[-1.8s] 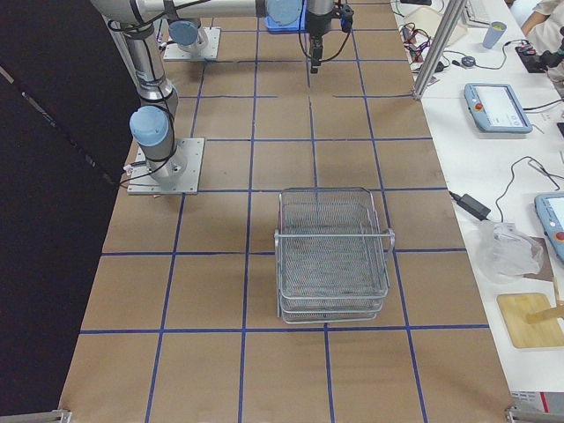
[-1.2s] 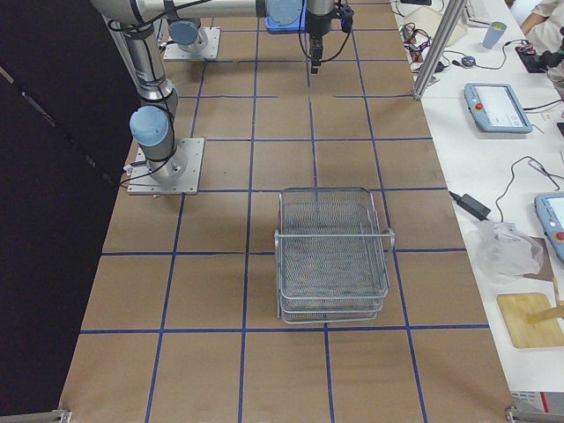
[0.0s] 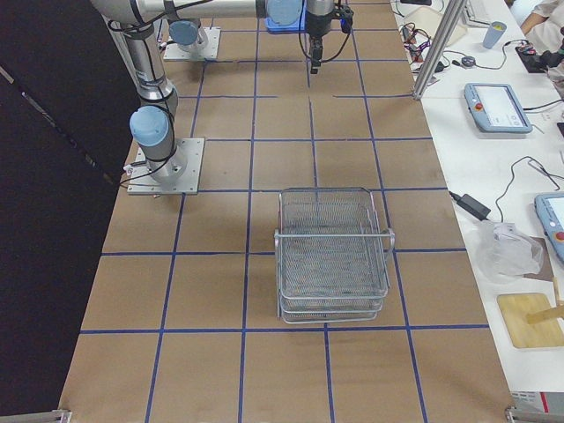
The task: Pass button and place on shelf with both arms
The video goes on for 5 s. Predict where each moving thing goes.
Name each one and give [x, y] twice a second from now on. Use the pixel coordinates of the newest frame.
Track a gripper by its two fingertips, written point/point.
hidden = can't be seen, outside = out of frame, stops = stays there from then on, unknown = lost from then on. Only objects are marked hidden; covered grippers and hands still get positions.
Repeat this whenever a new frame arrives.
robot's left gripper: outside outside outside outside outside [304, 2]/[321, 2] [305, 11]/[321, 10] [304, 14]/[320, 14] [303, 16]/[319, 16] [306, 19]/[314, 19] [309, 14]/[316, 14]

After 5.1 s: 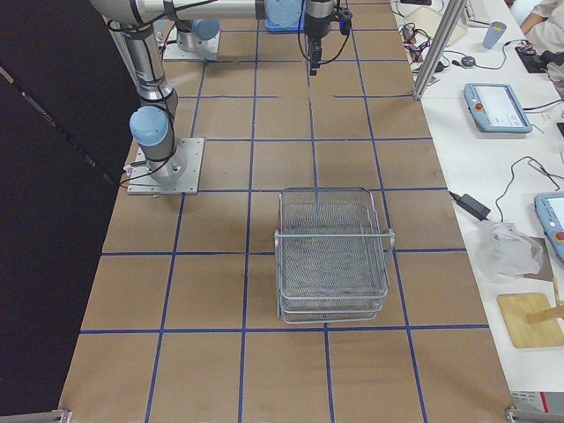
robot's left gripper: [310, 13]/[317, 13] [317, 8]/[324, 8] [320, 20]/[329, 20] [310, 31]/[320, 33] [306, 41]/[316, 42] [306, 45]/[316, 46] stops
robot's right gripper: [311, 58]/[313, 75] [311, 58]/[314, 76] [313, 59]/[320, 76] [310, 54]/[324, 70] [301, 47]/[324, 57] [294, 43]/[320, 47] [297, 44]/[322, 45] [297, 45]/[322, 48] [297, 47]/[321, 50] [298, 48]/[316, 49] [301, 48]/[312, 49]

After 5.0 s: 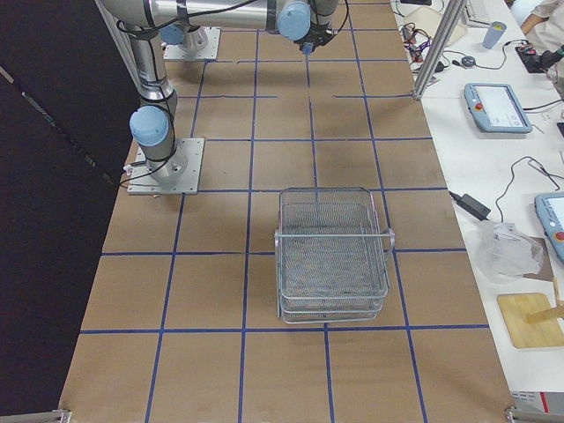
red push button with blue base: [308, 46] [312, 52] [316, 62] [322, 120] [325, 164] [324, 188] [323, 212] stops
robot's left gripper: [302, 45]/[313, 46] [296, 42]/[318, 44] [299, 38]/[323, 39] [312, 19]/[333, 19] outside outside outside outside stops
robot's right gripper: [301, 48]/[312, 49] [301, 48]/[313, 49] [311, 65]/[323, 67] [321, 122]/[333, 125] [319, 181]/[332, 183] [318, 212]/[332, 214] [310, 197]/[340, 203] [310, 122]/[339, 132] [305, 59]/[328, 72] [304, 48]/[318, 63] [310, 54]/[314, 72]

